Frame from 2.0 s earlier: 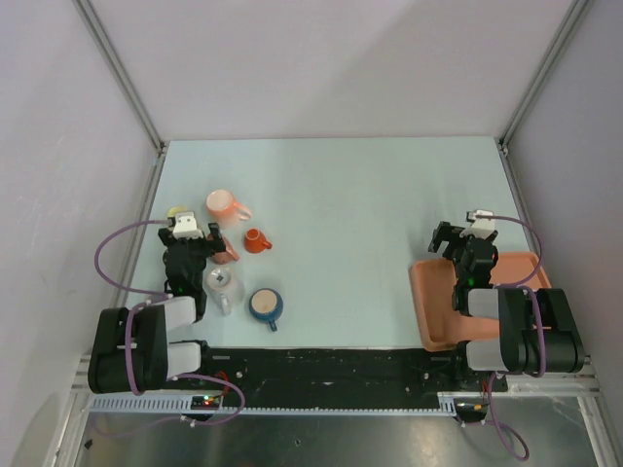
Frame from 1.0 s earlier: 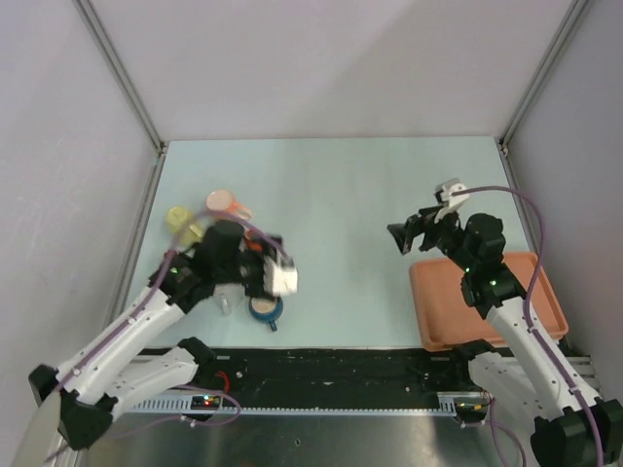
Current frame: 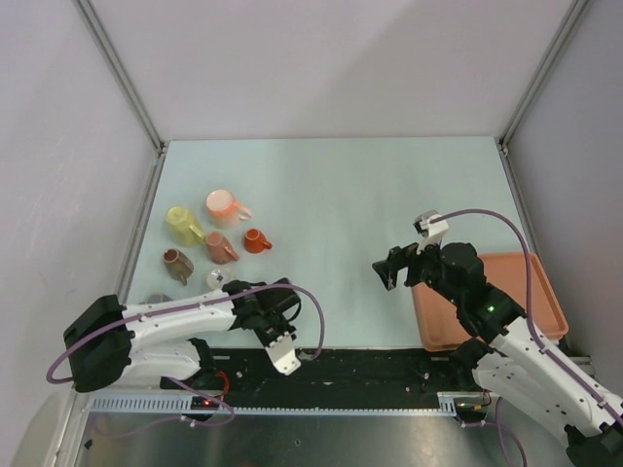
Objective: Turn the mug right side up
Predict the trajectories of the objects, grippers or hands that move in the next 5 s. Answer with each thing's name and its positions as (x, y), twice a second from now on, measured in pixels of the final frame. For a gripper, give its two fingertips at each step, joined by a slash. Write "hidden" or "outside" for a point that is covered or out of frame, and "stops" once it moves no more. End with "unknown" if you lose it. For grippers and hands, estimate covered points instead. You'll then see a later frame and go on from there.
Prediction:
dark blue mug: hidden (283, 247) (310, 221) (319, 214) (371, 220) (410, 251) (445, 286) stops
robot's left gripper: (278, 322)/(273, 326) (299, 267)/(299, 268) (326, 192)/(326, 193) (334, 188)/(335, 189) (301, 165)/(323, 183) (259, 221)/(277, 246) (243, 266)/(242, 298) (231, 297)/(214, 322) (227, 302)/(209, 317) (225, 298)/(224, 299) (265, 255)/(265, 256)
robot's right gripper: (374, 264)/(403, 251) (383, 250)/(409, 243) (355, 221)/(365, 218) (323, 215)/(327, 213) (348, 216)/(349, 217) (430, 267)/(432, 268) (428, 286)/(430, 287) (420, 276)/(436, 281) (415, 264)/(439, 272) (411, 262)/(433, 269) (384, 251)/(408, 254)

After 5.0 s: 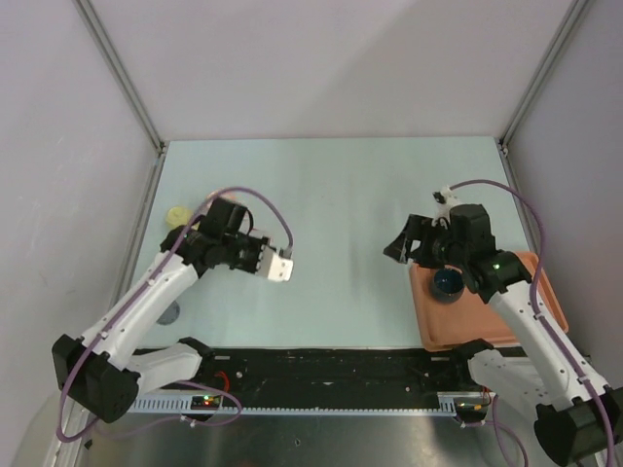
white footed mug: hidden (280, 224) (303, 218) (381, 215) (473, 250) (488, 283) (481, 276) (478, 271) (479, 269) stops
robot's left gripper: (265, 255)/(265, 257) (293, 214)/(293, 215) (304, 205)/(304, 206) (279, 159)/(305, 189) (239, 217)/(266, 243) (235, 227)/(258, 256) (235, 225)/(259, 254) (238, 224)/(259, 255) (237, 234)/(250, 267) (226, 245)/(220, 271) (234, 248)/(228, 266)
robot's right gripper: (385, 251)/(409, 254) (314, 240)/(331, 229) (297, 220)/(297, 219) (382, 207)/(383, 208) (488, 260)/(489, 261) (475, 272)/(476, 272) (465, 264)/(466, 265) (465, 258)/(467, 259) (450, 255)/(478, 269) (454, 235)/(488, 249) (446, 238)/(480, 252)

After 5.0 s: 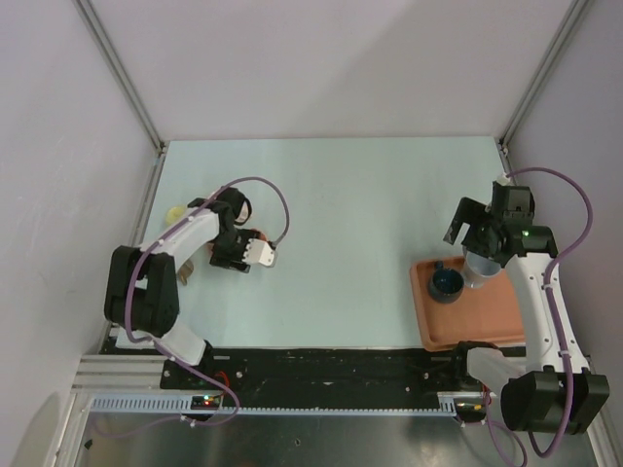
dusty pink mug: (222, 248) (219, 250) (253, 222) (290, 195) (292, 187) (299, 183) (342, 185) (510, 228) (535, 256) (525, 257) (520, 258)
robot's left gripper: (234, 249)/(227, 268) (232, 250)/(232, 251) (267, 182)/(267, 183) (302, 177)/(302, 178) (300, 168)/(301, 169) (309, 165)/(309, 166) (295, 141)/(317, 162) (252, 147)/(283, 170) (245, 171)/(274, 195) (244, 172)/(272, 197) (242, 178)/(267, 206)
robot's right gripper: (447, 238)/(481, 252) (442, 237)/(476, 250) (357, 216)/(383, 214) (297, 188)/(309, 187) (306, 176)/(307, 176) (295, 197)/(297, 194) (318, 196)/(320, 195) (500, 225)/(505, 227) (529, 254)/(533, 257) (505, 257)/(509, 260) (493, 248)/(510, 261)

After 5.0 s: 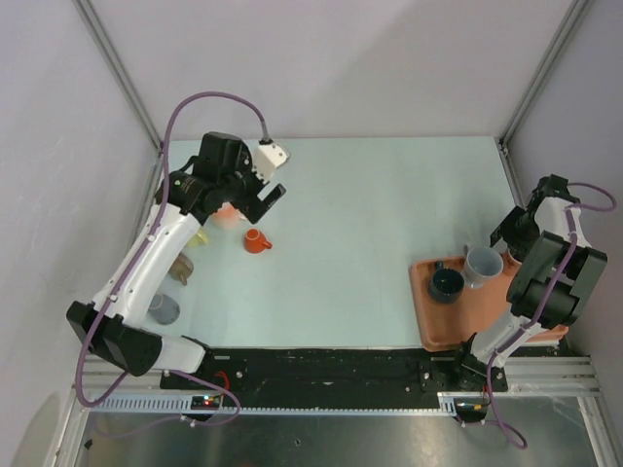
large peach mug: (226, 208) (226, 208) (226, 208) (225, 204) (246, 164) (286, 138) (299, 151) (357, 207) (426, 288) (445, 313) (454, 323)
robot's left gripper: (242, 179)/(267, 207) (240, 200)/(245, 225) (246, 192)/(246, 212) (241, 210)/(241, 211) (262, 146)/(264, 148) (298, 111)/(300, 113) (309, 117)/(310, 119) (263, 104)/(294, 120) (246, 134)/(277, 151) stops
robot's right gripper: (493, 248)/(510, 261) (508, 219)/(540, 241) (504, 205)/(540, 226) (491, 206)/(529, 225) (419, 181)/(454, 186) (322, 153)/(342, 150) (282, 160)/(284, 159) (342, 207)/(347, 207) (411, 301)/(417, 302) (428, 321)/(434, 324) (435, 317)/(440, 321)

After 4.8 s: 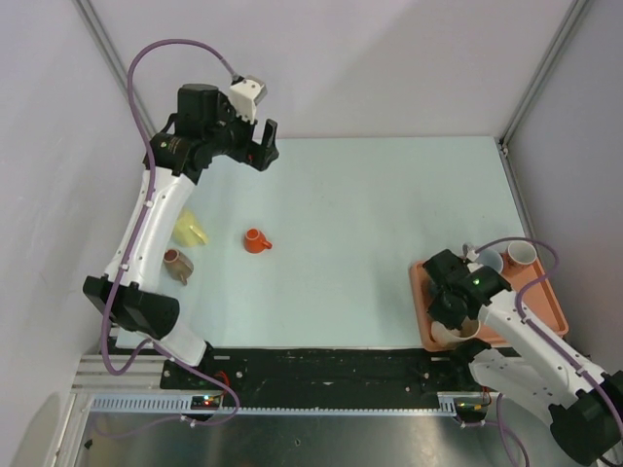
large peach mug: (455, 326) (452, 318) (450, 315) stops
small orange mug: (256, 241) (256, 241) (256, 241) (256, 241) (255, 241) (254, 240) (268, 217) (292, 189) (320, 179) (329, 185) hidden
robot's left gripper: (247, 137)/(277, 154) (245, 137)/(276, 154) (243, 138)/(274, 155) (247, 151)/(274, 171) (264, 224)/(263, 247) (267, 236)/(264, 248) (266, 237)/(266, 237) (307, 174)/(307, 174) (328, 166)/(328, 166) (339, 169)/(339, 169) (299, 136)/(321, 146)
robot's right gripper: (434, 319)/(439, 322) (436, 311)/(441, 314) (430, 305)/(434, 309) (420, 295)/(444, 314) (406, 268)/(439, 283) (393, 263)/(425, 273) (387, 259)/(418, 268) (345, 233)/(371, 236) (318, 200)/(336, 201) (319, 191)/(324, 191) (377, 200)/(379, 201)

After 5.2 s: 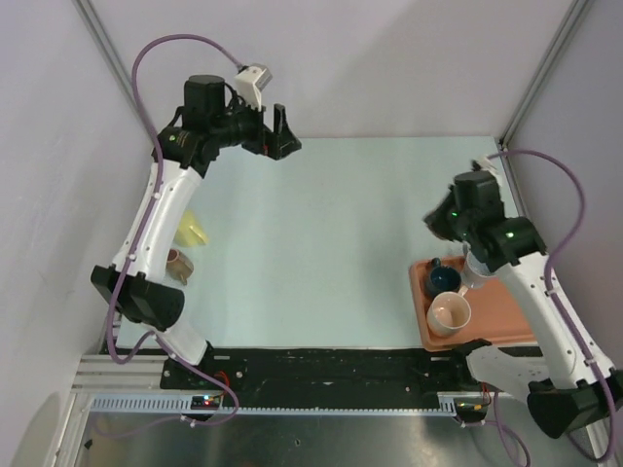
small orange mug: hidden (504, 310) (494, 311) (486, 306) (482, 303) stops
yellow mug: (186, 226) (186, 226) (186, 226) (186, 226) (186, 226) (186, 226) (186, 227) (186, 228) (231, 190) (275, 172) (304, 181)
robot's left gripper: (274, 133)/(301, 145) (255, 146)/(285, 162) (243, 143)/(273, 158) (243, 145)/(273, 160) (243, 148)/(272, 165) (212, 195)/(229, 220) (213, 227)/(206, 253) (205, 232)/(201, 241) (228, 201)/(228, 202) (300, 150)/(301, 151) (321, 155)/(321, 156)
robot's right gripper: (429, 219)/(430, 220) (495, 295)/(496, 297) (480, 304)/(481, 306) (472, 296)/(474, 302) (469, 278)/(478, 300) (445, 230)/(471, 255) (399, 229)/(430, 238) (398, 227)/(428, 235) (369, 222)/(397, 227) (324, 190)/(341, 194) (314, 188)/(326, 190)

